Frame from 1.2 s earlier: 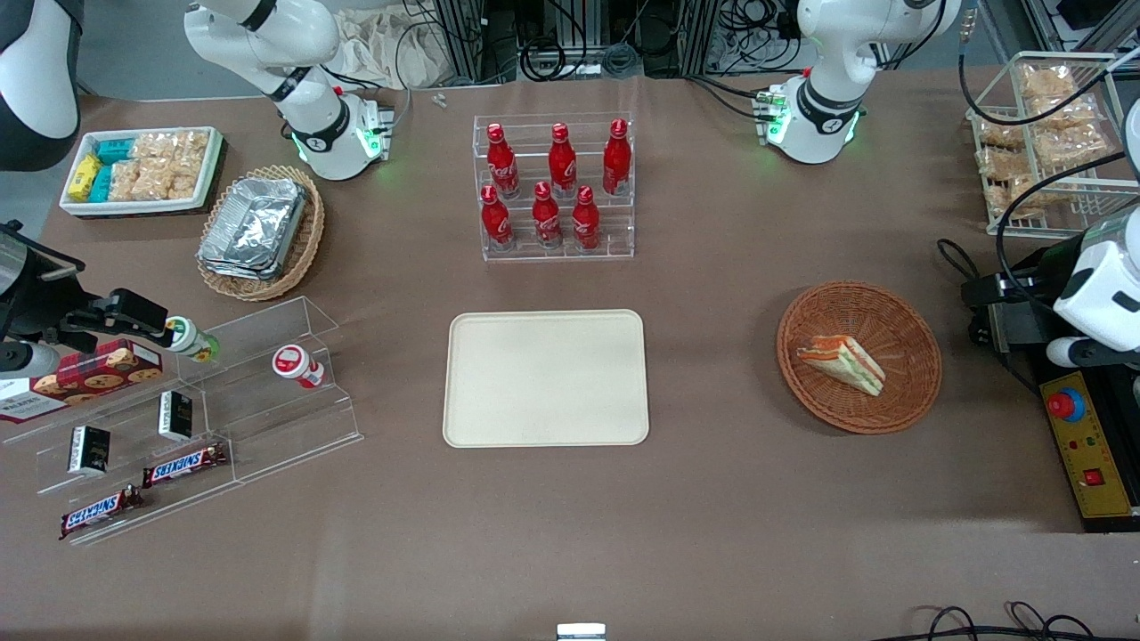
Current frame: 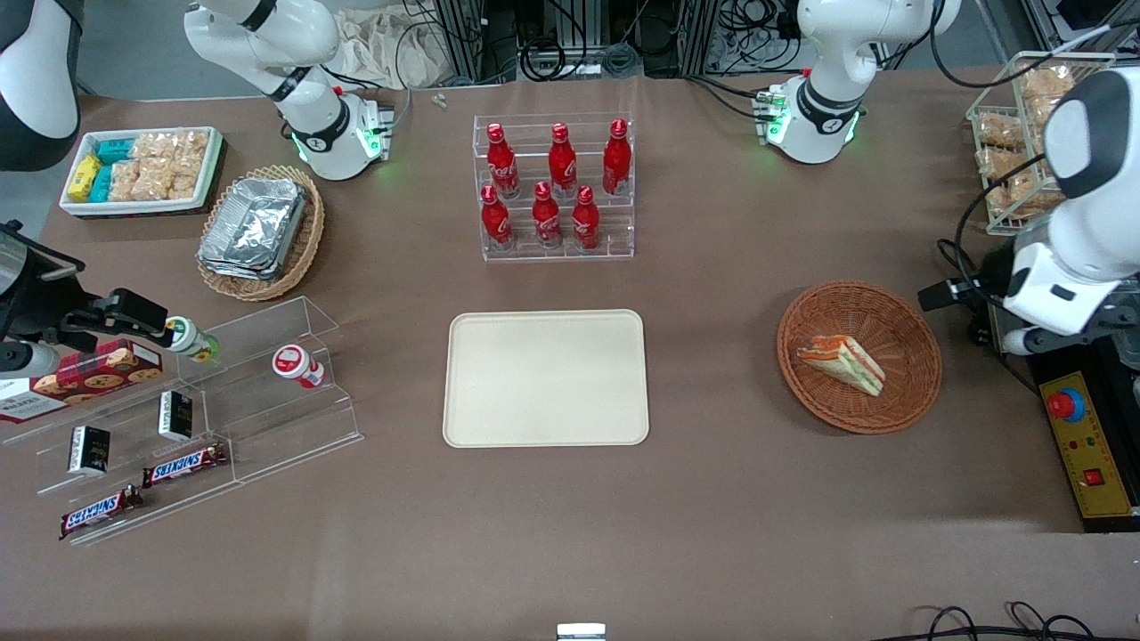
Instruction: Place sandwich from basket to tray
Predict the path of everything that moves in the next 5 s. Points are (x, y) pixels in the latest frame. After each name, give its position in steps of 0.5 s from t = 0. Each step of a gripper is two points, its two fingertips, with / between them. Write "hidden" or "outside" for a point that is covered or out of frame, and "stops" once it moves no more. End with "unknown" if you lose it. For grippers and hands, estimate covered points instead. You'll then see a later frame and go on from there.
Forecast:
wrapped triangular sandwich: (844, 363) (844, 363) (844, 363) (844, 363) (844, 363) (855, 356) (880, 338) (902, 319) (787, 301) (704, 322) (645, 348)
gripper: (923, 307)/(981, 290) (865, 331)/(907, 303) (843, 364)/(869, 326) (833, 372)/(856, 333) (834, 374)/(854, 338) (844, 363)/(851, 351) (889, 337)/(895, 327) (898, 315)/(905, 307) (780, 285)/(789, 281) (694, 290)/(703, 288) (624, 328)/(632, 327)

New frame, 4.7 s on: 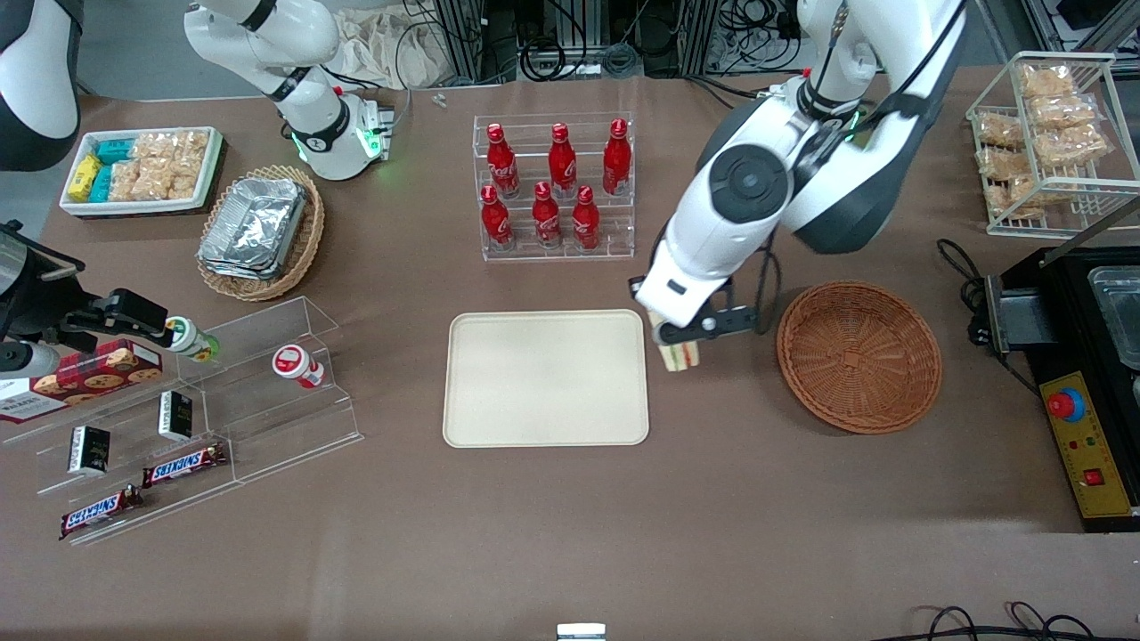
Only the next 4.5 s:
wrapped triangular sandwich: (673, 333) (629, 356) (621, 360) stops
gripper: (659, 303)/(668, 301) (615, 330)/(623, 329) (612, 340)/(619, 340) (612, 345)/(619, 345) (609, 349)/(649, 349) (681, 330)/(739, 322) (805, 323)/(869, 312) (934, 298)/(1008, 299) (968, 285)/(1044, 281) (977, 285)/(1052, 281)

